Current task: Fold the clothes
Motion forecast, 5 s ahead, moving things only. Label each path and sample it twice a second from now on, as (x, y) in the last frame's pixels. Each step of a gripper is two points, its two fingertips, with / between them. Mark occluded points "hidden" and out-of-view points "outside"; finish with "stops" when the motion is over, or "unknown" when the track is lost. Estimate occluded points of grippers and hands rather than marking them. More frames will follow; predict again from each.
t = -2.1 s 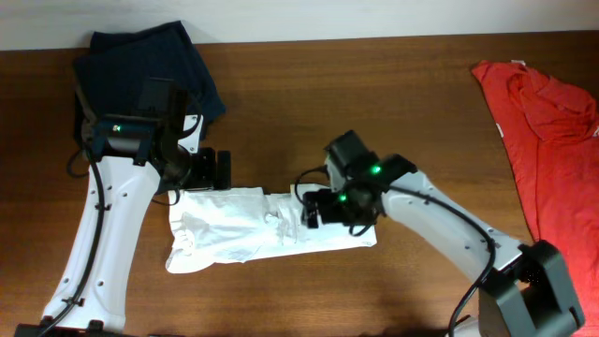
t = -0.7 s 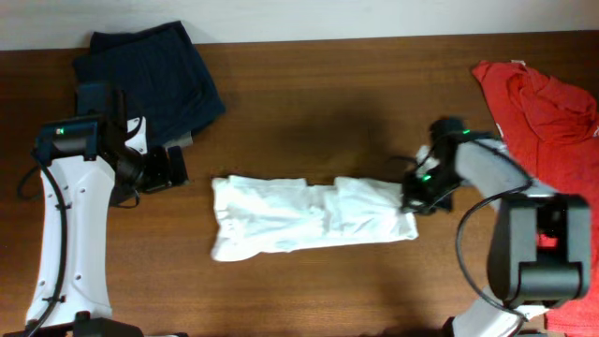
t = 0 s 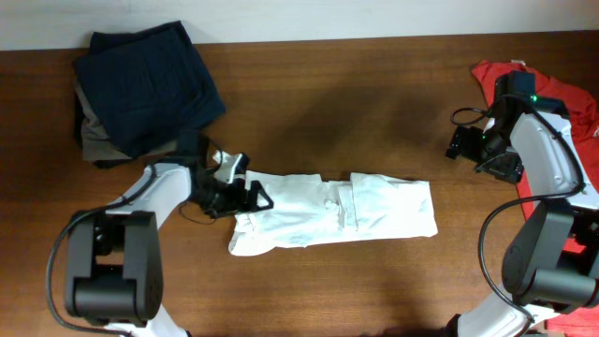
white t-shirt: (329, 212) (276, 211) (320, 214) (323, 215) (326, 215) (330, 214) (334, 213) (334, 213) (321, 187) (249, 119) (204, 71)
robot's left gripper: (240, 207)/(269, 204) (206, 198)/(206, 198) (315, 192)/(317, 192) (346, 201)/(351, 203) (325, 183)/(340, 187) (362, 206)/(371, 208) (238, 150)/(283, 155) (249, 190)/(286, 192) (295, 201)/(295, 201) (203, 108)/(204, 108) (191, 61)/(192, 60)

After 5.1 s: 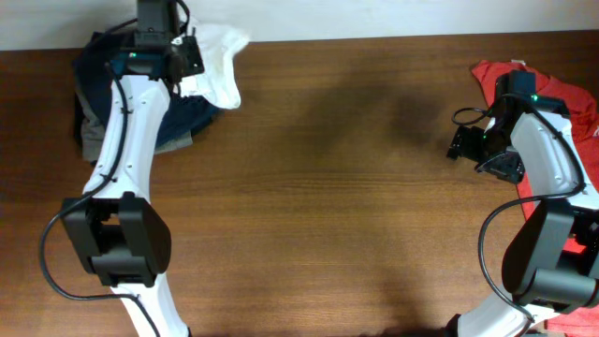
white t-shirt: (197, 63) (163, 74) (149, 79) stops
robot's left gripper: (180, 56)/(181, 55) (116, 76)/(117, 75) (98, 56)/(107, 49) (121, 53)/(137, 46) (174, 51)/(193, 46) (164, 68)/(219, 62) (190, 207)/(246, 215) (210, 194)/(259, 211) (156, 202)/(209, 210) (149, 215)/(200, 216) (149, 215)/(199, 216)

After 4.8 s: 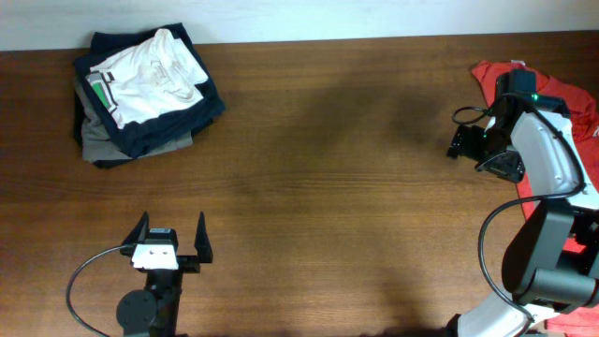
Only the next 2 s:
robot's right gripper: (455, 158)/(498, 175) (453, 144)/(499, 161) (477, 193)/(536, 207) (436, 192)/(484, 191) (423, 203)/(470, 202)

